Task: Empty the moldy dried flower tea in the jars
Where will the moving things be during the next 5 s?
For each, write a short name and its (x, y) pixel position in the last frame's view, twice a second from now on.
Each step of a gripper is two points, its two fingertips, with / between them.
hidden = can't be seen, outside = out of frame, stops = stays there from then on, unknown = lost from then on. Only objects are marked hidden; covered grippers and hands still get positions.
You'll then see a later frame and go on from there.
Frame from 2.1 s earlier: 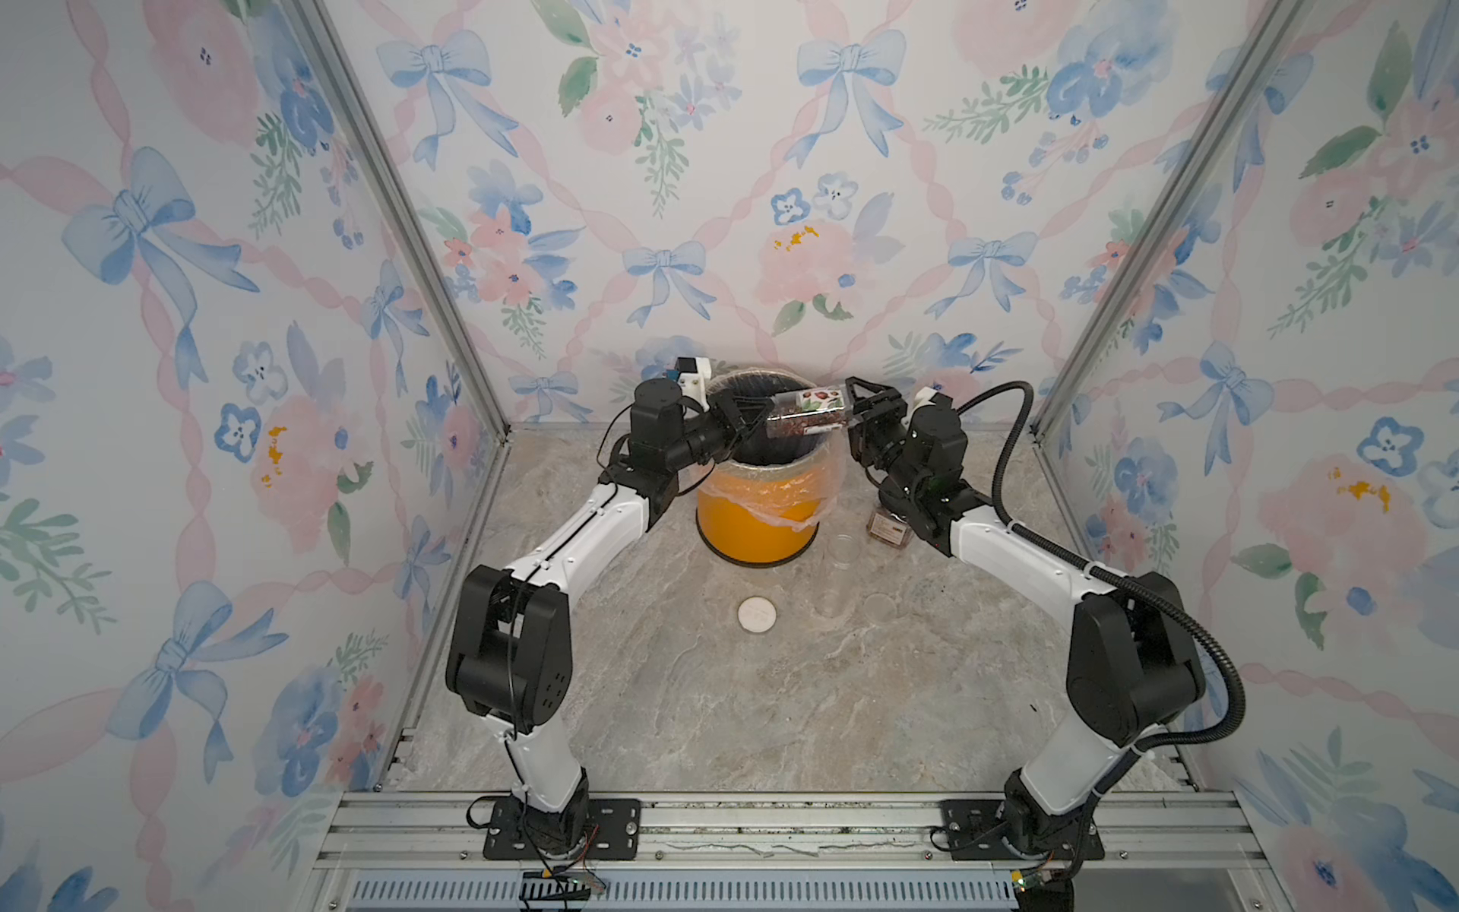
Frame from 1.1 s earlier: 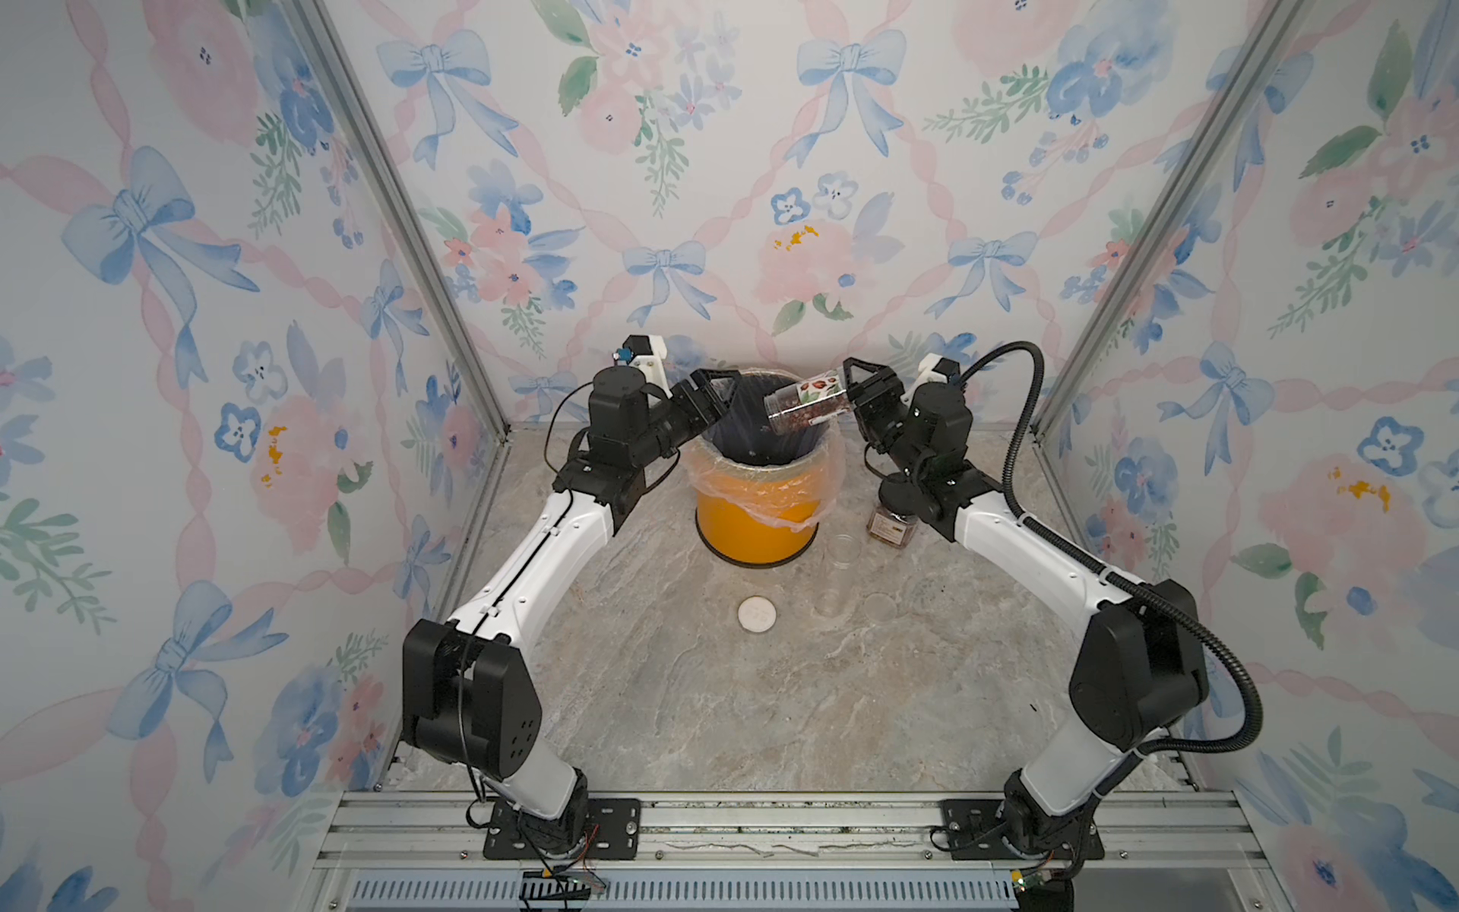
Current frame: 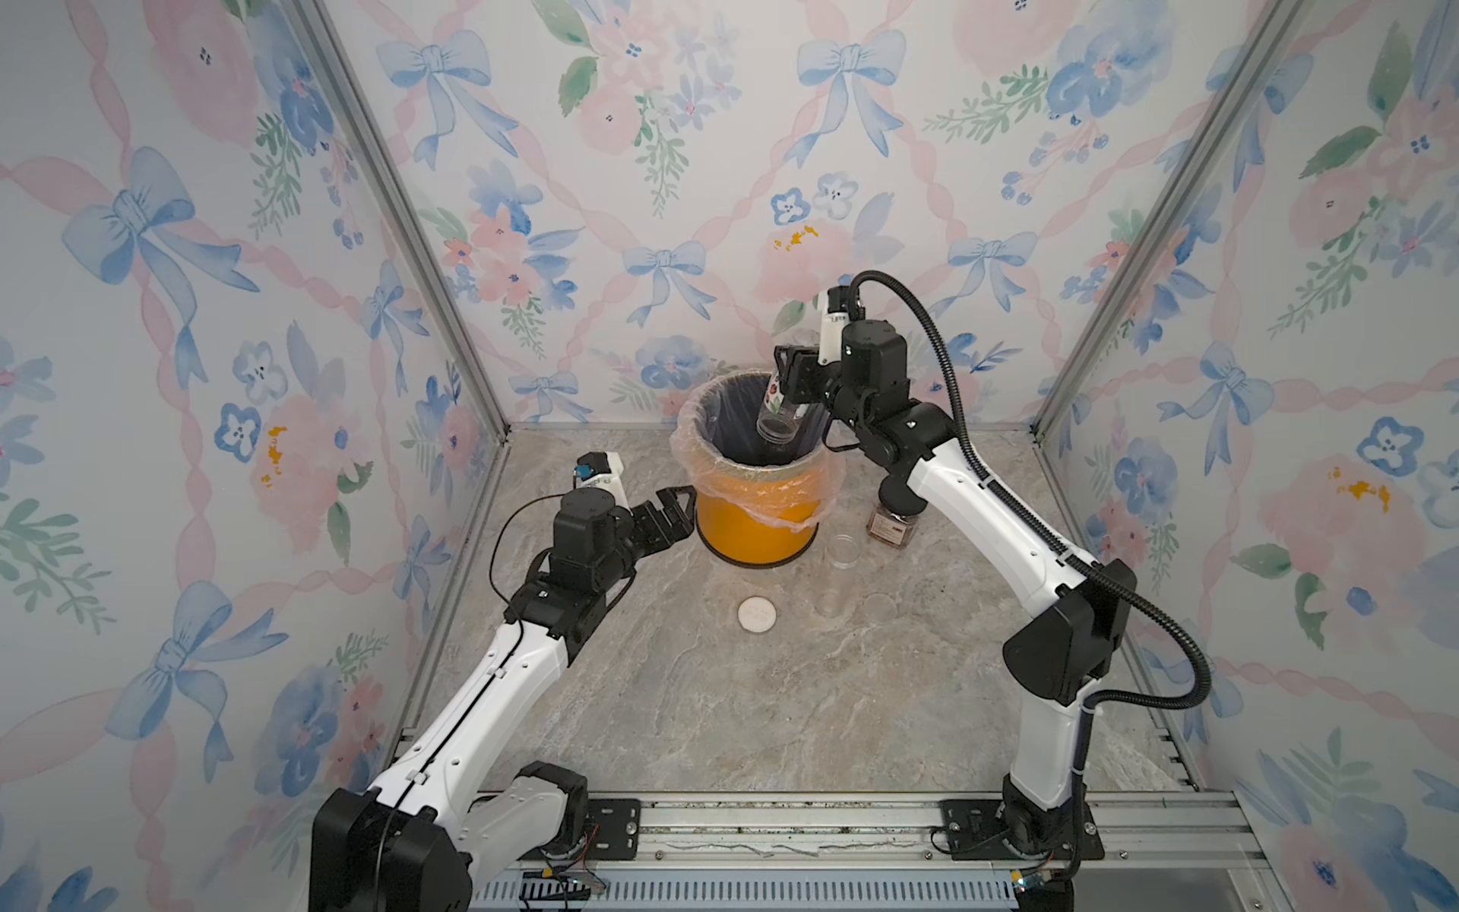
clear jar with floral label: (787, 406) (775, 418) (763, 429) (765, 426) (786, 415) (788, 402) (837, 376) (841, 406) (839, 404) (836, 412) (833, 419)
robot's left gripper: (645, 511)/(692, 492) (641, 520)/(688, 501) (641, 520)/(688, 501) (641, 520)/(688, 501) (641, 520)/(688, 501) (655, 511)/(698, 495) (697, 443)/(721, 427) (767, 415)/(788, 400) (780, 399)/(802, 385) (790, 405)/(810, 394) (804, 411)/(817, 405)
robot's right gripper: (776, 349)/(811, 349) (729, 388)/(763, 369) (744, 381)/(779, 364) (766, 364)/(802, 352) (755, 363)/(792, 351) (780, 353)/(815, 356) (882, 338)/(887, 364) (895, 379)/(880, 408) (889, 382)/(869, 409) (883, 391)/(863, 419) (874, 394)/(856, 422)

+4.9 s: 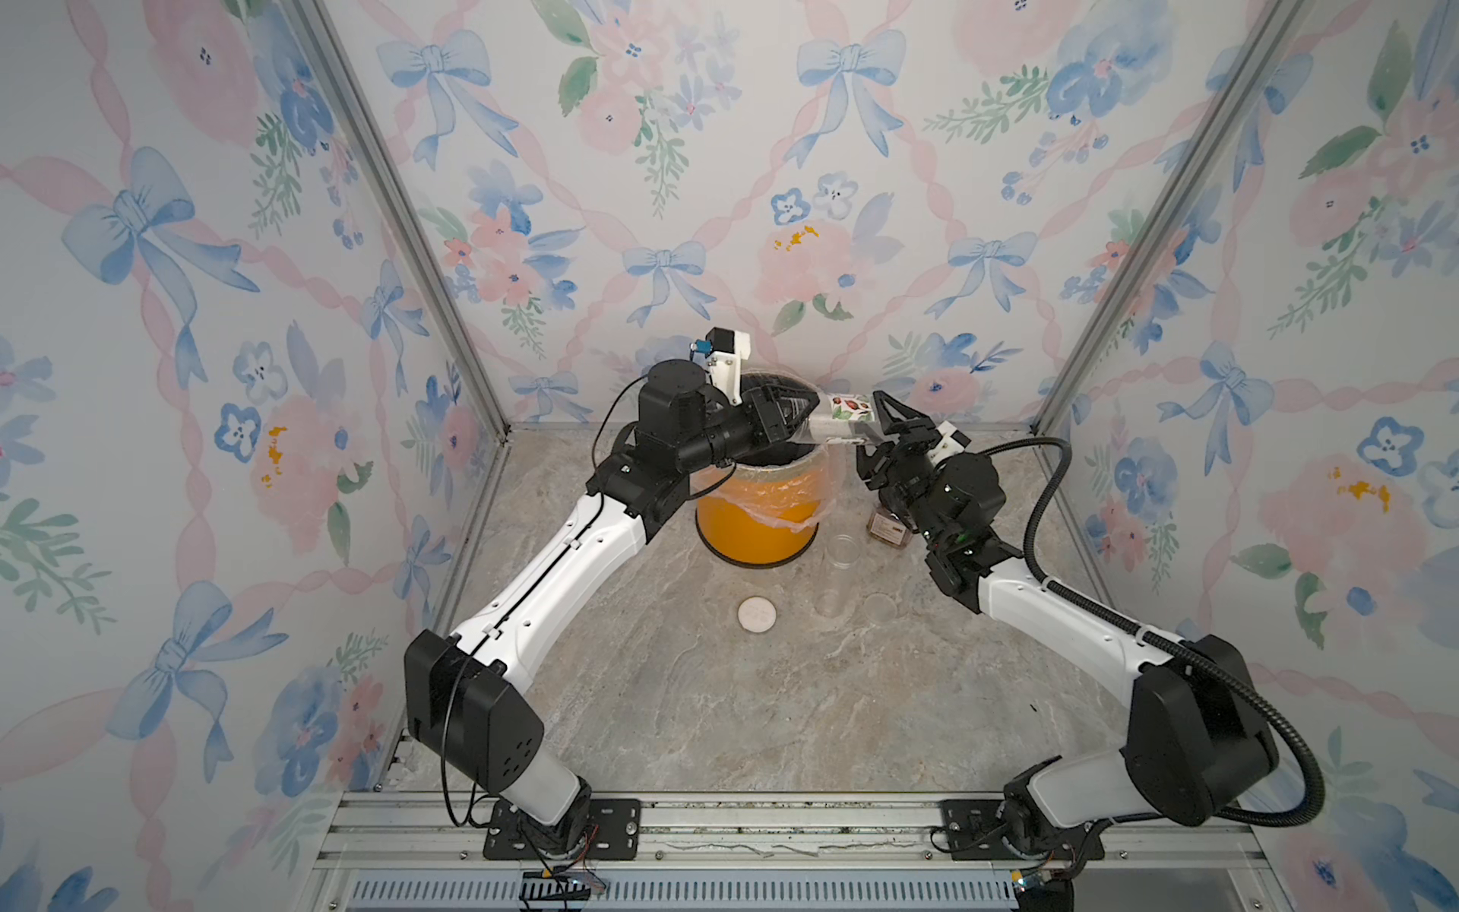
clear jar with floral label: (834, 417) (830, 424) (809, 401) (765, 388) (707, 477) (704, 524) hidden (707, 584) stops
robot's left gripper: (801, 406)/(816, 399) (813, 413)/(817, 411) (806, 405)/(810, 404) (757, 383)/(760, 382) (696, 490)/(700, 490) (703, 566)/(707, 567) (706, 590)/(710, 591) (718, 590)/(721, 591) (724, 597)/(730, 599) (720, 580)/(741, 588) (707, 551)/(741, 563)
robot's right gripper: (877, 393)/(858, 421) (872, 399)/(855, 427) (874, 395)/(850, 437) (929, 391)/(913, 435) (947, 410)/(989, 433) (916, 484)/(973, 489) (908, 498)/(964, 501) stops

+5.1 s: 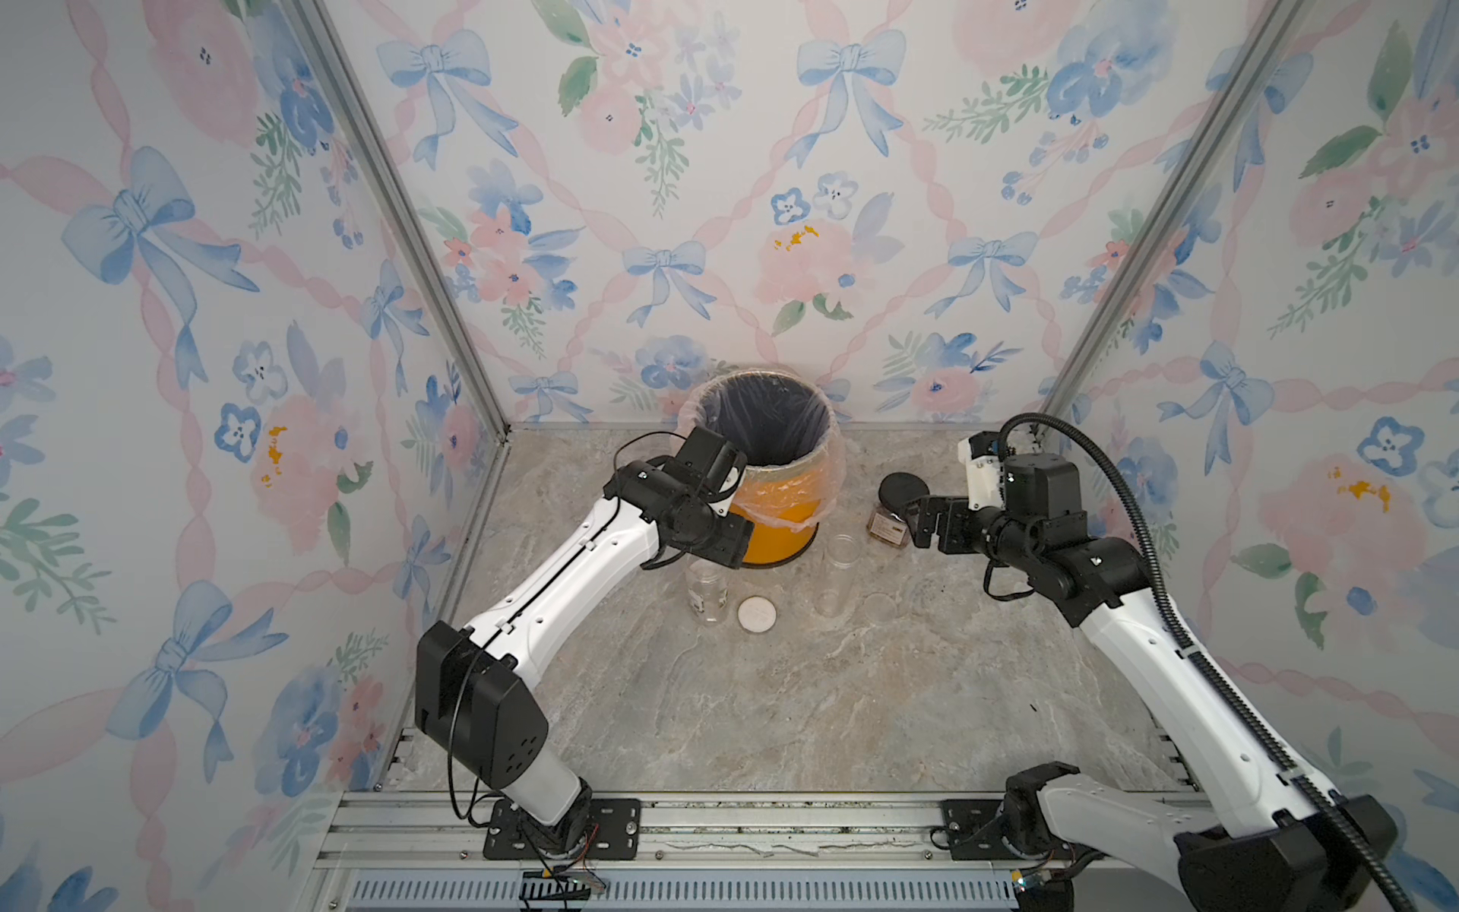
tea jar with black lid: (896, 511) (896, 511) (896, 511) (897, 511) (898, 511) (916, 485) (917, 478) (875, 508) (833, 538) (816, 549) (812, 547)
robot's left gripper: (702, 537)/(744, 551) (665, 507)/(729, 521) (657, 521)/(717, 531) (659, 524)/(718, 532) (660, 526)/(719, 534) (664, 523)/(723, 533) (745, 503)/(809, 540) (796, 532)/(851, 591) (808, 535)/(860, 592) (801, 531)/(850, 580) (799, 527)/(846, 574)
robot's right gripper: (904, 508)/(960, 508) (903, 487)/(960, 482) (883, 487)/(934, 477) (880, 497)/(930, 488) (885, 497)/(928, 489) (907, 460)/(957, 455) (912, 471)/(965, 464) (861, 518)/(908, 510) (829, 534)/(876, 527) stops

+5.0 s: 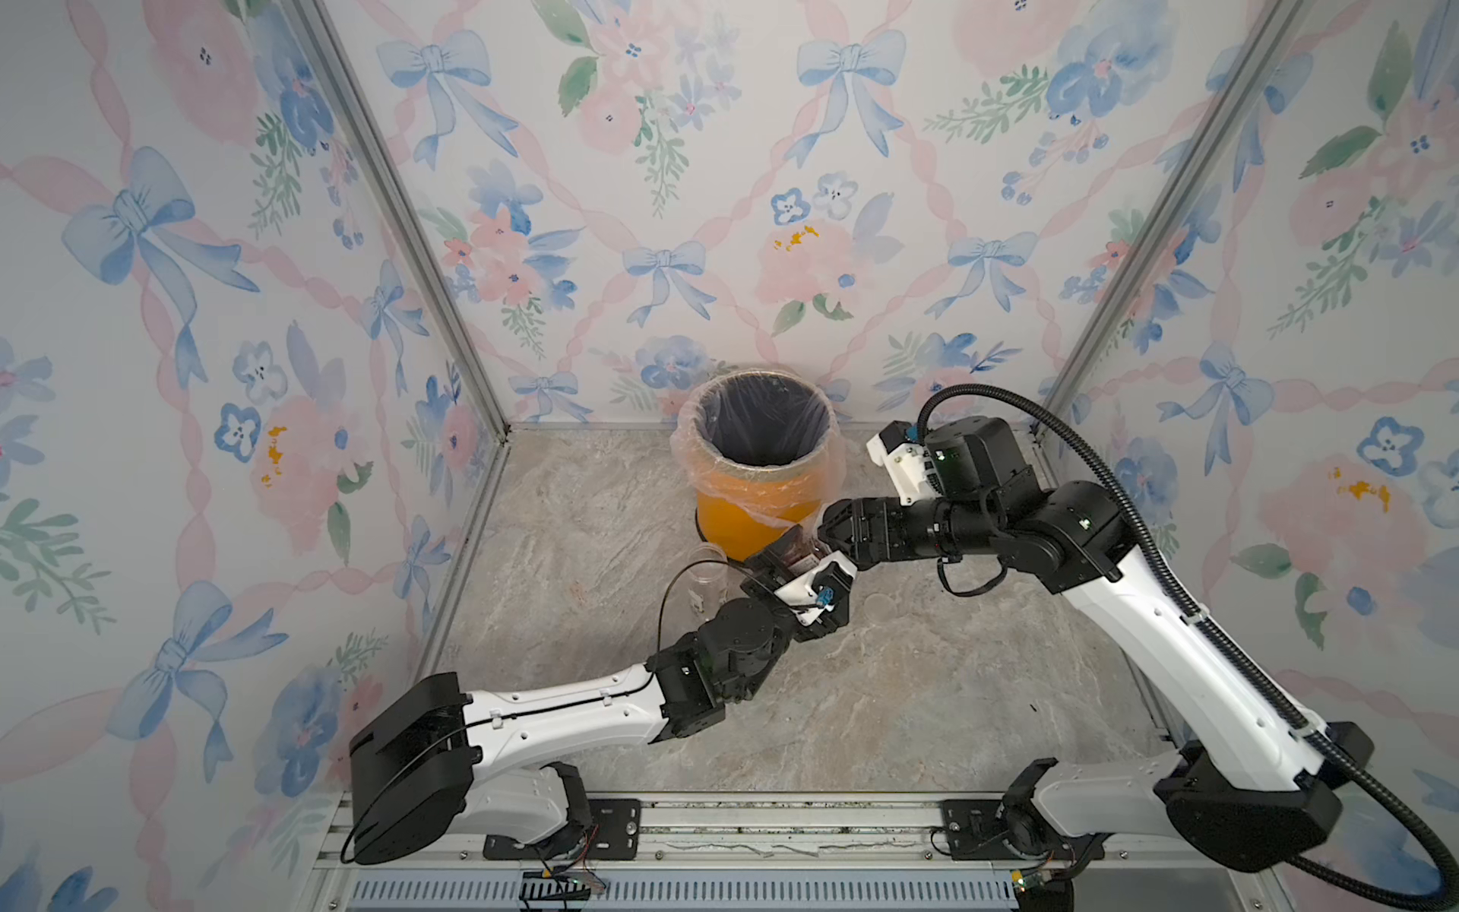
tea jar with black lid: (812, 547) (808, 553) (800, 567) (800, 577) (806, 596) (807, 603) (798, 587) (785, 568) stops
robot's left gripper: (799, 527)/(846, 574) (796, 534)/(836, 576) (786, 547)/(824, 593) (787, 556)/(820, 607) (795, 577)/(820, 632) (798, 585)/(818, 642) (778, 562)/(808, 614) (760, 546)/(795, 592) stops
robot's right gripper: (821, 533)/(868, 530) (816, 537)/(862, 536) (804, 548)/(848, 543) (803, 571)/(836, 543) (821, 609)/(829, 555) (832, 625)/(823, 561) (837, 600)/(841, 532) (836, 532)/(875, 500) (785, 527)/(838, 510) (774, 546)/(826, 528) (776, 552)/(823, 534)

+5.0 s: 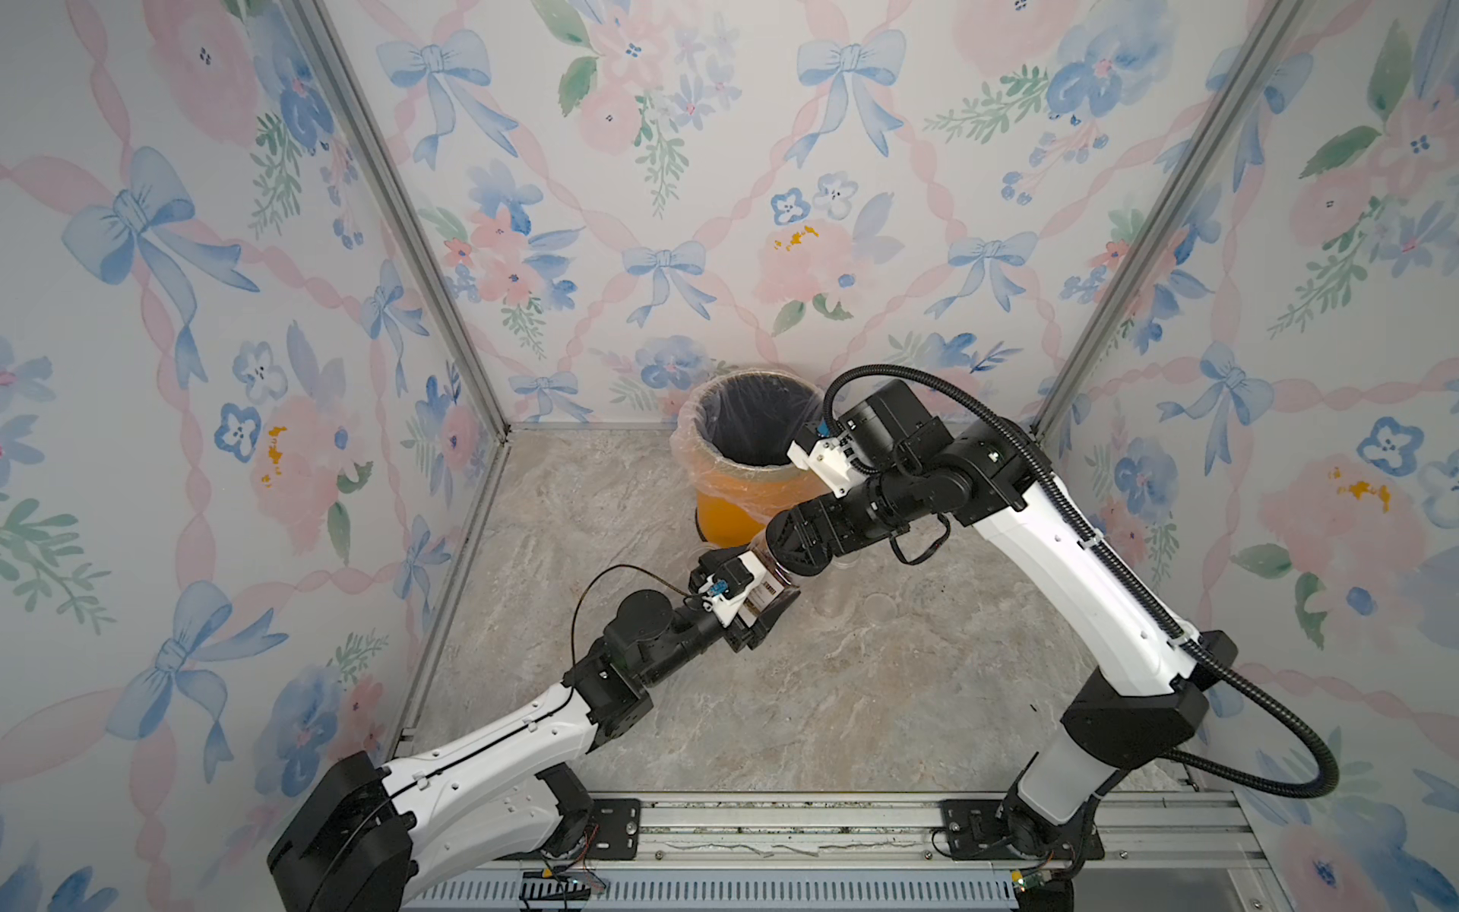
tea jar with black lid: (780, 563) (782, 578) (784, 588) (787, 593) (780, 579) (777, 572) (777, 572) (777, 572) (780, 579) (784, 593) (787, 600)
robot's left gripper: (759, 546)/(795, 591) (763, 560)/(796, 606) (770, 570)/(799, 618) (773, 575)/(800, 624) (764, 564)/(795, 610) (758, 558)/(791, 602) (758, 559)/(791, 602) (759, 559)/(792, 603) (762, 562)/(793, 607) (772, 578)/(799, 626) (777, 581)/(802, 631)
robot's right gripper: (776, 552)/(823, 534) (784, 573)/(821, 546) (805, 596)/(814, 546) (818, 607)/(806, 546) (806, 581)/(812, 520) (796, 539)/(841, 529) (770, 545)/(819, 537) (767, 564)/(820, 549) (775, 575)/(813, 549) (800, 607)/(805, 555) (816, 617)/(798, 556)

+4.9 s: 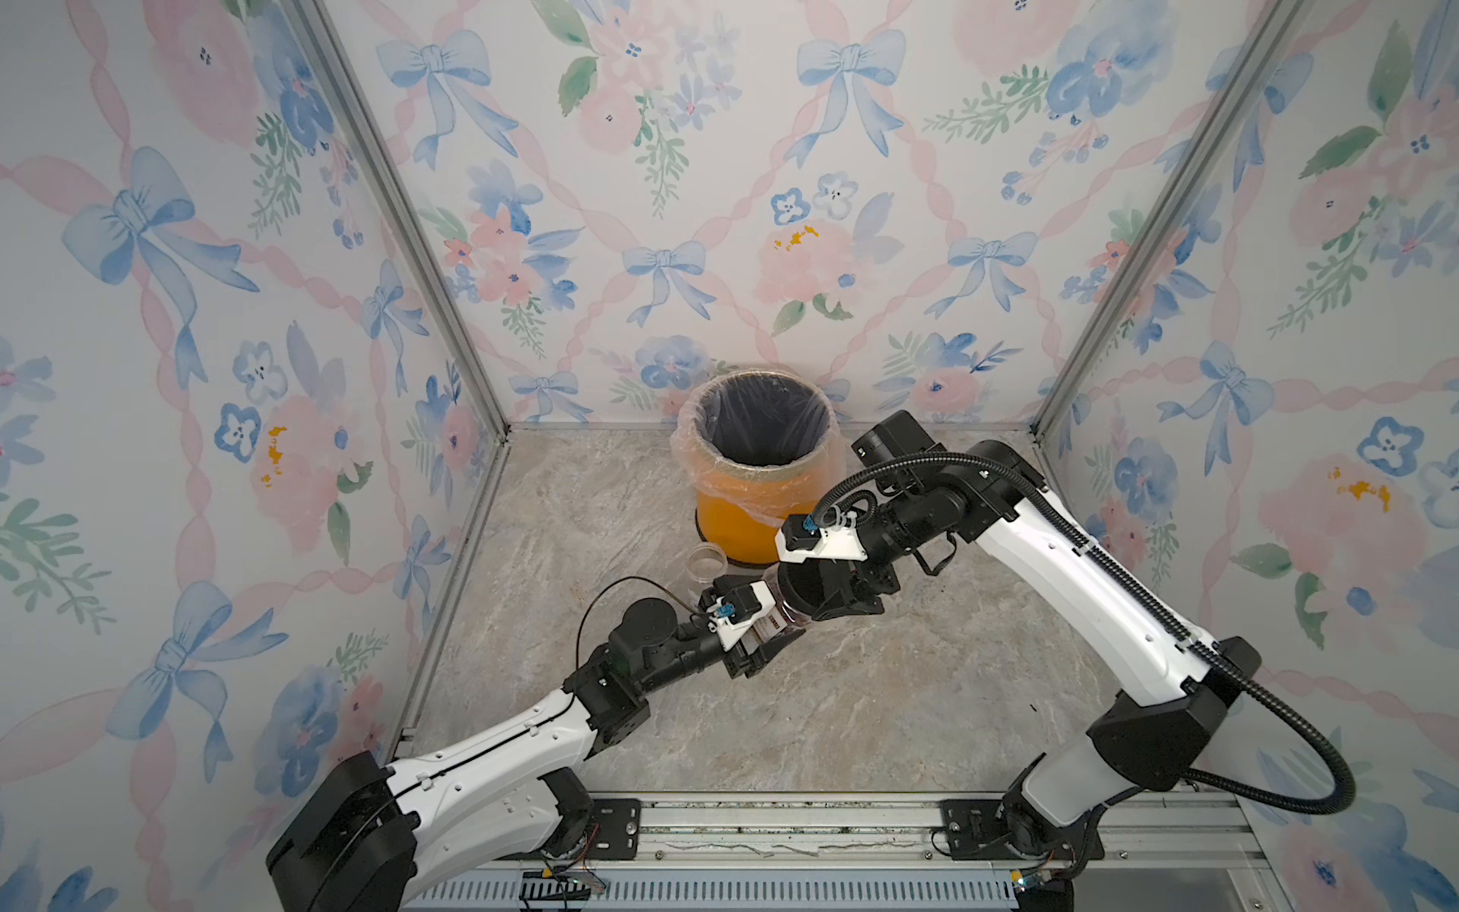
robot's right gripper: (814, 616)/(798, 555) (822, 614)/(801, 551) (813, 613)/(795, 541) (808, 560)/(831, 505) (780, 539)/(831, 527) (773, 567)/(825, 554) (776, 581)/(817, 558) (800, 603)/(808, 555) (815, 609)/(798, 550) (818, 606)/(798, 547) (815, 603)/(810, 531)

